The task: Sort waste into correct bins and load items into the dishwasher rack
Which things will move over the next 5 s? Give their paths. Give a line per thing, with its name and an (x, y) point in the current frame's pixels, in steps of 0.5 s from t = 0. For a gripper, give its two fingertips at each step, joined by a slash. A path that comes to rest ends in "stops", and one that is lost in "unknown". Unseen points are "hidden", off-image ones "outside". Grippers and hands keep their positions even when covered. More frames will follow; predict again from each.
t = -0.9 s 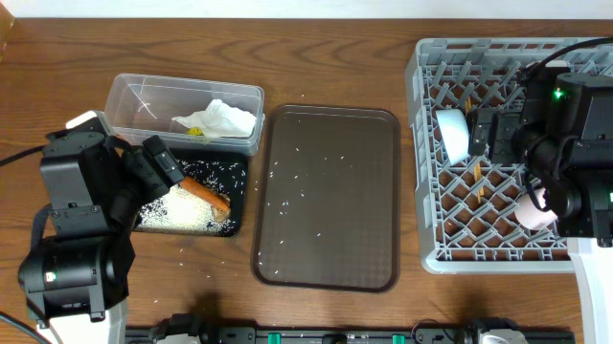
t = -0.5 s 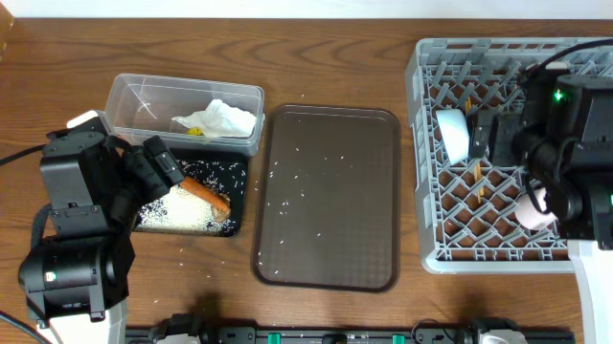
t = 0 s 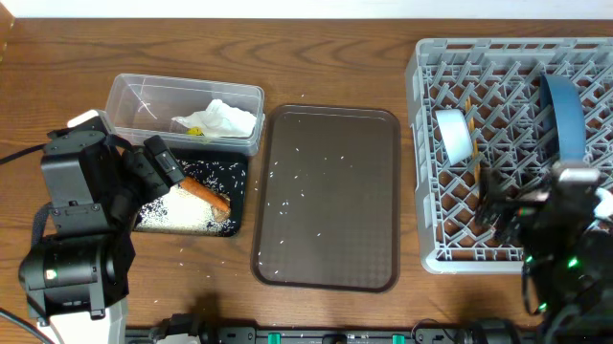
robot's left gripper: (108, 169)/(163, 144) (109, 169)/(163, 144) (108, 169)/(163, 144) (108, 169)/(163, 144) (108, 170)/(163, 146) (137, 172)/(196, 167) (159, 198)/(212, 196) (169, 197)/(219, 195) stops
robot's right gripper: (480, 172)/(545, 171) (454, 196)/(510, 191) (440, 197)/(492, 192) stops

